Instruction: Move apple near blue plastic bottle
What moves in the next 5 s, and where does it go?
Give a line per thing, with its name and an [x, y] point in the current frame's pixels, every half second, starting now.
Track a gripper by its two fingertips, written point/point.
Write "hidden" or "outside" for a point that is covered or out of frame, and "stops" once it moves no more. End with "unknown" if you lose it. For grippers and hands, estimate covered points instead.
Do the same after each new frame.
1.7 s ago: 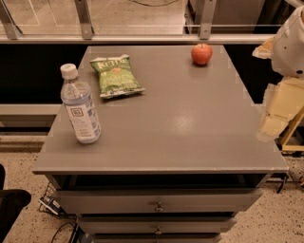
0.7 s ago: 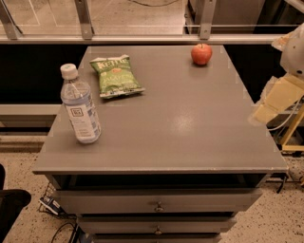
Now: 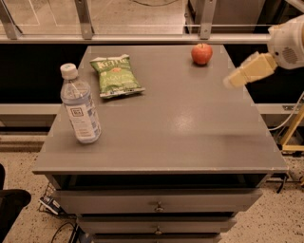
red apple: [201, 54] [201, 54] [201, 54] [201, 54] [201, 54] [201, 54] [201, 54] [200, 54] [196, 54] [191, 54] [189, 54]
robot gripper with yellow fingers: [227, 84]/[233, 75] [220, 68]/[226, 59] [214, 51]/[219, 44] [199, 45]/[205, 39] [190, 44]/[196, 39] [184, 47]/[191, 41] [180, 52]/[191, 45] [178, 57]/[190, 48] [178, 59]/[189, 49] stops

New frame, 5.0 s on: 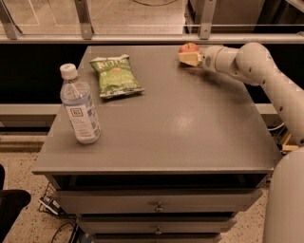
red apple: [189, 54] [191, 49] [200, 47] [213, 46] [211, 68] [199, 95] [182, 104] [166, 112] [154, 122] [147, 126] [145, 126]
robot gripper with yellow fingers: [180, 57]/[188, 49] [181, 53]/[189, 45] [190, 51]/[198, 42] [202, 51]/[210, 40] [200, 76]/[209, 62] [189, 106]/[199, 88] [175, 117]/[183, 95] [161, 127]/[167, 101] [150, 138]/[154, 110] [143, 141]/[146, 113] [141, 142]/[144, 114]

